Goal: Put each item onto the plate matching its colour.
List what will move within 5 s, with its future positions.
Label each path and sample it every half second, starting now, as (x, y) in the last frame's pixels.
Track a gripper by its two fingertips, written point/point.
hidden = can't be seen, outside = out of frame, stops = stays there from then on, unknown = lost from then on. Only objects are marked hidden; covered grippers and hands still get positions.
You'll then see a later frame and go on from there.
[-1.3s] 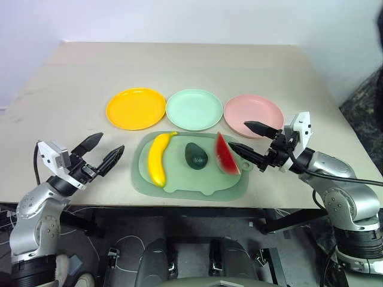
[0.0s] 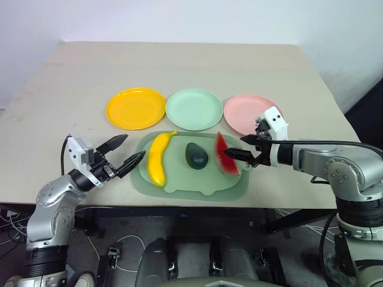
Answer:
red watermelon slice: (226, 157) (226, 157) (226, 157) (228, 156) (233, 120) (240, 112) (245, 113) (248, 113) (247, 113) (245, 112) (244, 110)
dark green avocado: (196, 156) (196, 156) (196, 156) (196, 156) (196, 156) (194, 156) (192, 156) (192, 156) (192, 156) (192, 156) (187, 125)
left gripper: (128, 135)/(145, 151) (146, 144)/(158, 167) (151, 144)/(163, 169) (151, 143)/(163, 168) (150, 142)/(162, 166) (149, 144)/(162, 168) (148, 145)/(162, 168) (148, 143)/(163, 165) (149, 141)/(164, 163) (149, 141)/(162, 164) (144, 144)/(158, 166)
right gripper: (240, 138)/(223, 151) (232, 146)/(214, 158) (231, 149)/(214, 161) (231, 149)/(218, 158) (236, 114)/(222, 122) (241, 108)/(228, 116) (245, 104)/(229, 113) (231, 111)/(212, 122) (205, 139)/(187, 147) (197, 150)/(181, 157) (193, 124)/(177, 133)

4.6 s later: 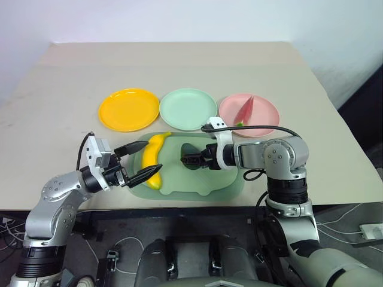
red watermelon slice: (244, 112) (244, 110) (248, 113) (248, 113) (249, 114) (248, 114) (250, 115) stops
dark green avocado: (192, 156) (186, 118) (179, 108) (187, 112) (188, 113) (189, 112) (192, 112) stops
yellow banana: (152, 159) (152, 159) (152, 159) (152, 159) (152, 159) (153, 159) (156, 159) (158, 158) (163, 140) (153, 121) (142, 112)
left gripper: (149, 142)/(162, 164) (143, 145)/(157, 167) (141, 143)/(156, 165) (136, 143)/(153, 164) (125, 142)/(147, 158) (127, 144)/(152, 153) (132, 150)/(160, 153) (143, 155)/(166, 156) (151, 136)/(171, 138) (140, 117)/(159, 118) (130, 106)/(148, 106)
right gripper: (196, 152)/(180, 160) (193, 117)/(177, 126) (183, 109)/(171, 118) (191, 103)/(174, 114) (204, 112)/(189, 126) (214, 126)/(202, 146) (215, 135)/(203, 157) (216, 137)/(202, 160) (215, 138)/(201, 160) stops

